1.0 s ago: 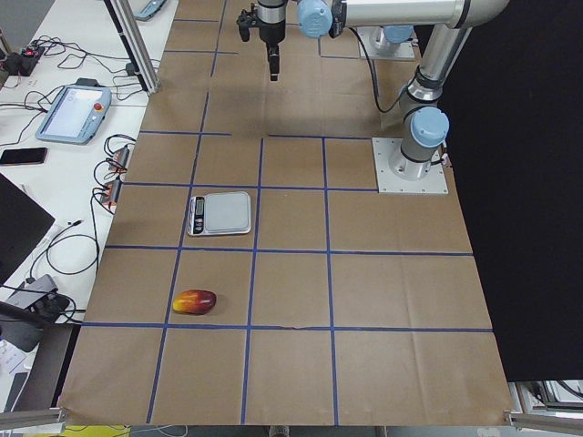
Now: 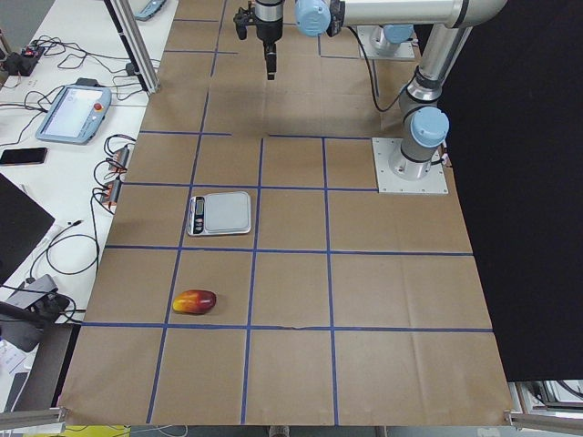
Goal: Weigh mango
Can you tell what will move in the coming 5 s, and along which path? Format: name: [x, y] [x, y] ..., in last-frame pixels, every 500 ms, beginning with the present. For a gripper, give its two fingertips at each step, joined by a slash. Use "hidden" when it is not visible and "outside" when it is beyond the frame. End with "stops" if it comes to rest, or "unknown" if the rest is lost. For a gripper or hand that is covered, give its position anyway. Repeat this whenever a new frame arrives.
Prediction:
red and yellow mango: [194, 301] [194, 301] [194, 301] [194, 301] [194, 301] [194, 301] [193, 301] [190, 295] [189, 274] [203, 246] [217, 217]
black robot gripper: [271, 79]/[271, 63] [258, 109]/[258, 91] [230, 184]/[231, 163] [203, 260]/[205, 235] [198, 292]/[200, 266] [193, 321]/[197, 295] [195, 320]/[198, 296] [194, 314]/[197, 291] [193, 295]/[195, 273] [208, 264]/[207, 244] [223, 233]/[219, 214]

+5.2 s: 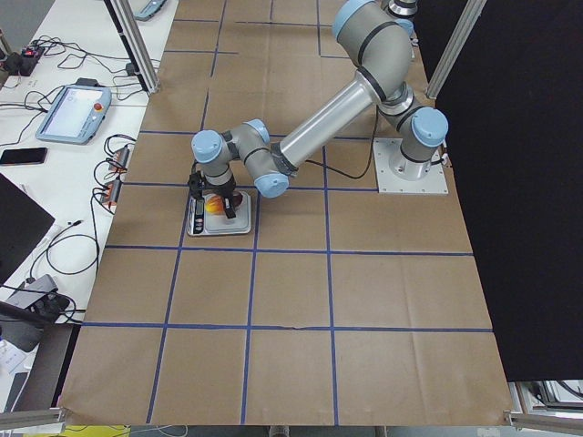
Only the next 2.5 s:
black robot gripper: [230, 218]/[225, 200] [230, 218]/[224, 199] [238, 182]/[234, 163] [249, 146]/[245, 127] [260, 112]/[256, 95] [271, 80]/[268, 64]

